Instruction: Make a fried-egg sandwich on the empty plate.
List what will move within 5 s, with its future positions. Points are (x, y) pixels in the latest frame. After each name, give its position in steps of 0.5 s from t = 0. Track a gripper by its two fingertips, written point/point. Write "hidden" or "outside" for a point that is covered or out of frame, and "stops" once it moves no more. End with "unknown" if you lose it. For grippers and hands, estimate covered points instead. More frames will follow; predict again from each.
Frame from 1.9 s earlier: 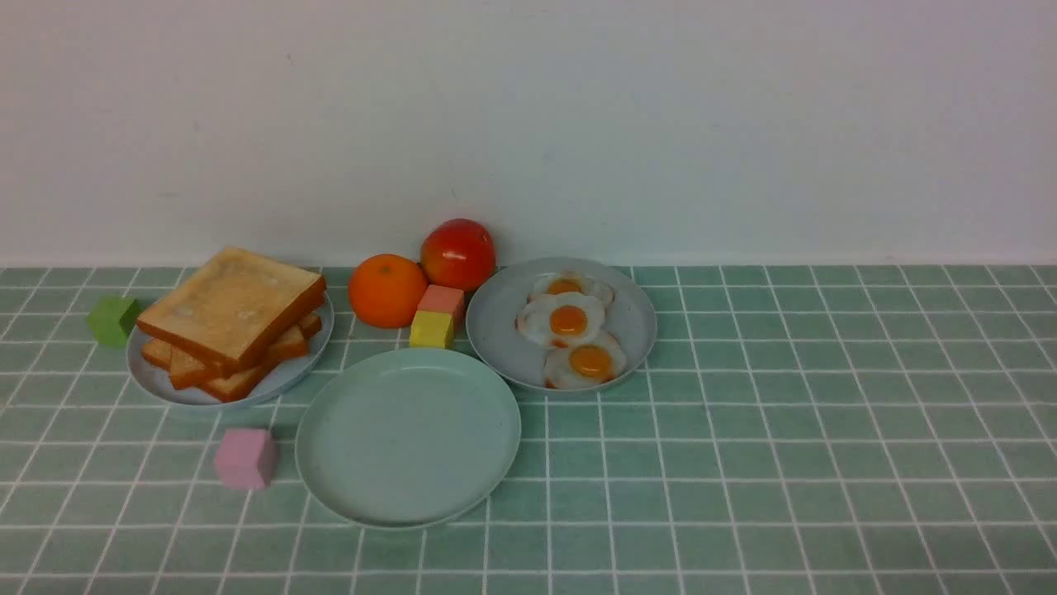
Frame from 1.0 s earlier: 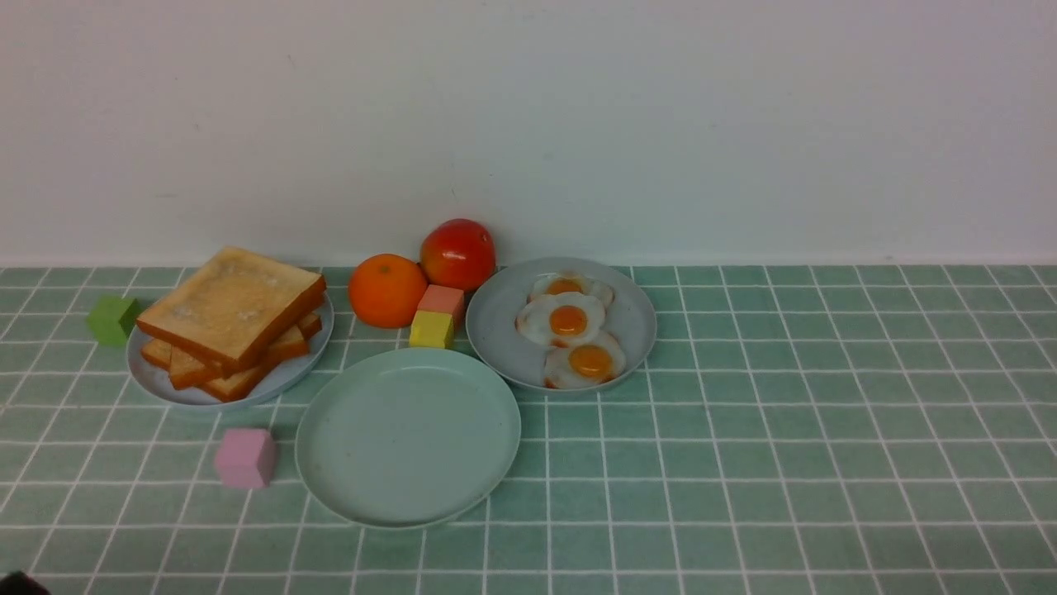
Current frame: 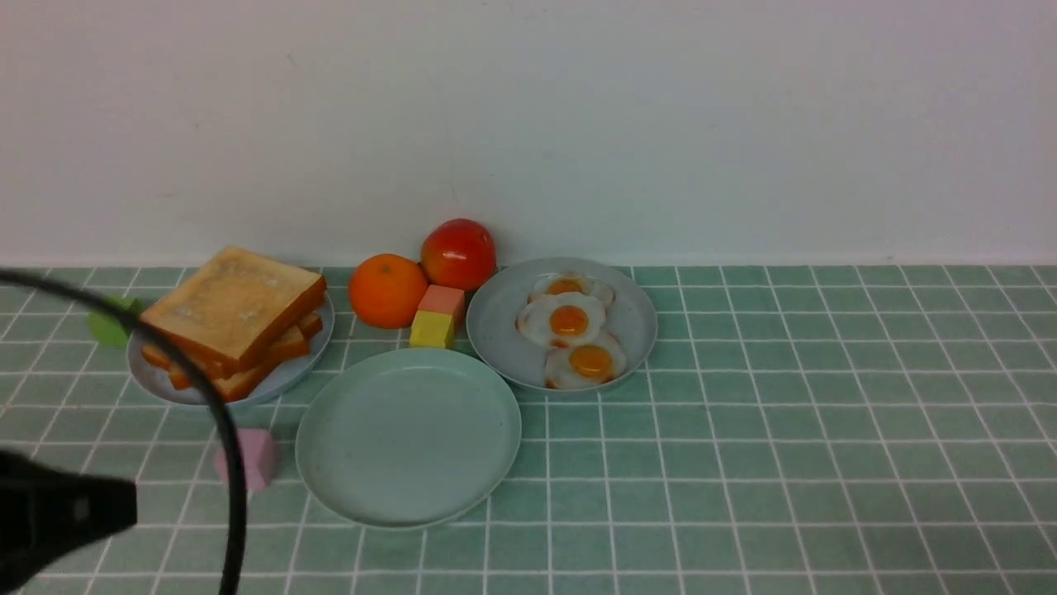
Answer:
toast slice: (231, 306) (231, 306) (231, 308) (231, 309) (232, 308) (234, 286) (362, 384) (403, 437) stops
robot's left gripper: (117, 521)/(117, 521) (195, 324)/(195, 324) (256, 299)/(259, 300) (233, 299)/(289, 326) (251, 325)/(283, 340) (252, 305)/(257, 307) (421, 410)/(427, 414) (424, 441)/(438, 454) (432, 292)/(493, 321) (147, 351)/(147, 351) (176, 338)/(176, 338)
robot's right gripper: outside outside (954, 437)/(954, 437) (951, 431)/(951, 430) (949, 431)/(951, 429) (950, 439)/(953, 436) (949, 439)/(953, 435) (939, 460)/(955, 442) (768, 351)/(806, 333) (630, 304)/(656, 310) (582, 294)/(613, 306)

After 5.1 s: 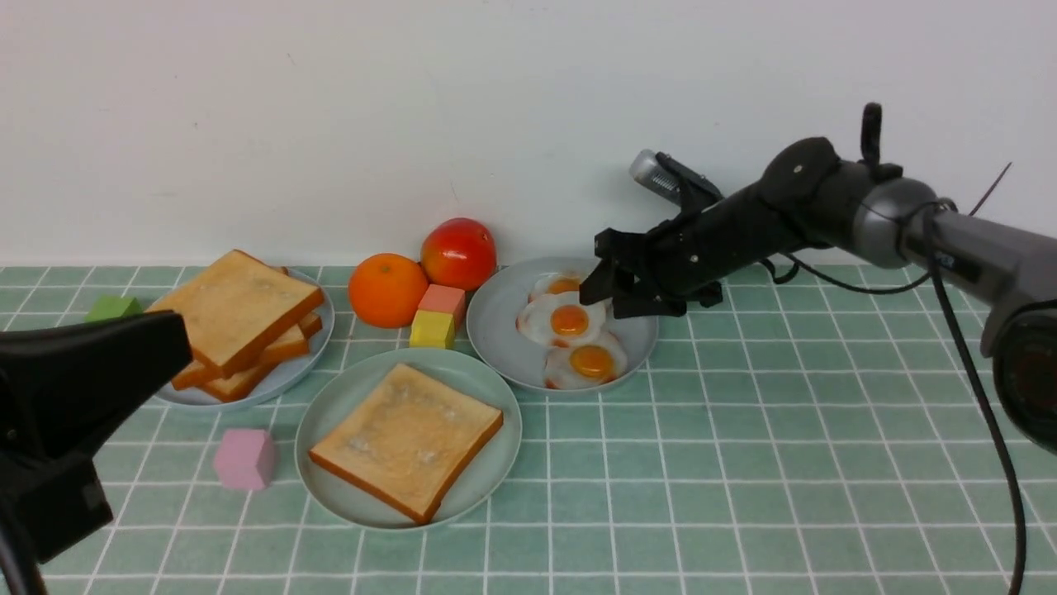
fried egg: (561, 319) (561, 320) (560, 321) (569, 289) (454, 371) (417, 412) (407, 435) stops
robot's left gripper: (176, 337)/(176, 337) (176, 336)/(176, 336) (179, 339)/(179, 339) (159, 362)/(159, 362) (97, 409)/(99, 409) (96, 409)/(99, 410) (99, 412)/(102, 413) (292, 448)/(292, 448) (244, 304)/(246, 305) (252, 312)/(298, 333) (269, 322)/(285, 330)
robot's right gripper: (582, 295)/(613, 308) (572, 296)/(603, 308) (573, 302)/(600, 312) (588, 276)/(594, 278) (482, 302)/(488, 304) (414, 378)/(420, 380) (445, 383)/(481, 392) (674, 192)/(674, 191) (901, 328)/(903, 326) (917, 352)/(921, 350) (923, 390)/(928, 387)

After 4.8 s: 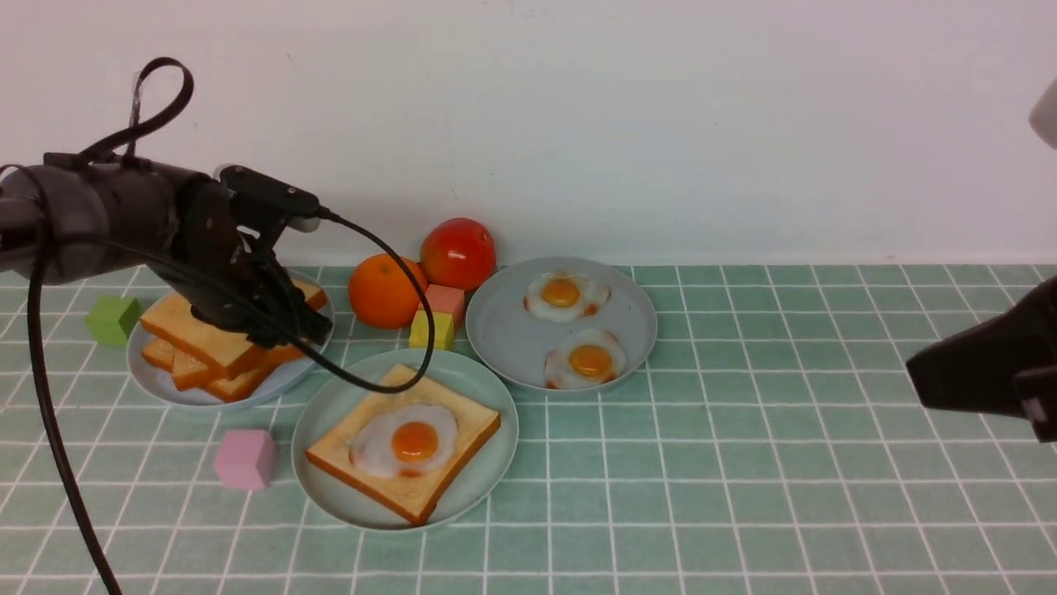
toast slice: (233, 314) (234, 316) (235, 317) (230, 319) (335, 368) (385, 415) (393, 426) stops
robot's left gripper: (263, 322)/(291, 335) (263, 310)/(285, 319) (259, 315)/(295, 333) (270, 320)/(279, 324) (363, 333)/(373, 338) (439, 426)/(447, 433) (434, 422)/(474, 449) (438, 255)/(438, 255) (112, 441)/(112, 441) (105, 581)/(105, 581) outside
robot's right gripper: (921, 379)/(925, 376) (927, 407)/(933, 403) (924, 402)/(931, 397) (913, 405)/(921, 399) (907, 407)/(916, 399) (918, 447)/(927, 437) (916, 451)/(926, 439) (1045, 434)/outside outside outside outside

